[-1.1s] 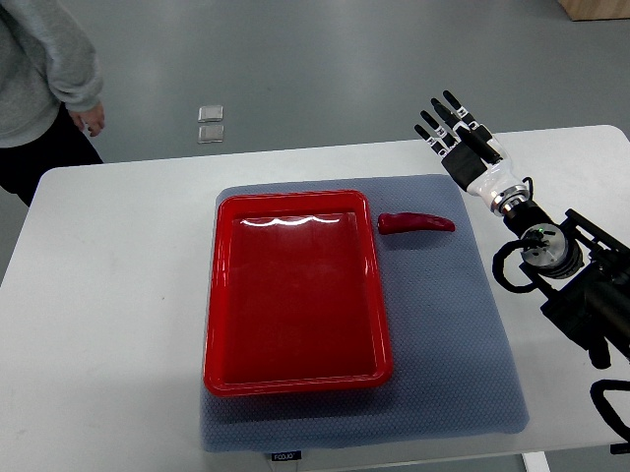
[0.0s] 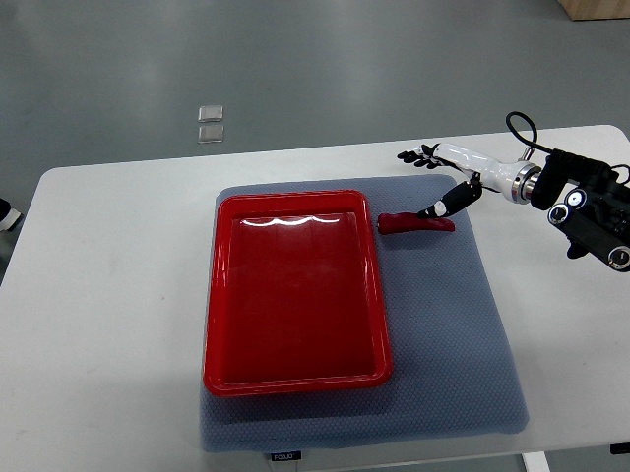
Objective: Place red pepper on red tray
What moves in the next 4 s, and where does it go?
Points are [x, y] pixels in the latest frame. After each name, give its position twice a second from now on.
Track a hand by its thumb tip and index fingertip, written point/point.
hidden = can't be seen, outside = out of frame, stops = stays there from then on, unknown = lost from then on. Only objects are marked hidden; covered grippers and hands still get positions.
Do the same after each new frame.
red pepper: [414, 223] [414, 223] [414, 223] [416, 219] [363, 226] [310, 234] [290, 255] [290, 265] [290, 265]
black and white robot hand: [419, 214]/[399, 156] [415, 235]/[396, 192] [408, 241]/[390, 211] [409, 231]/[395, 209] [358, 238]/[341, 218] [306, 245]/[287, 226] [290, 264]/[270, 235] [334, 234]/[307, 174] [443, 134]/[438, 90]

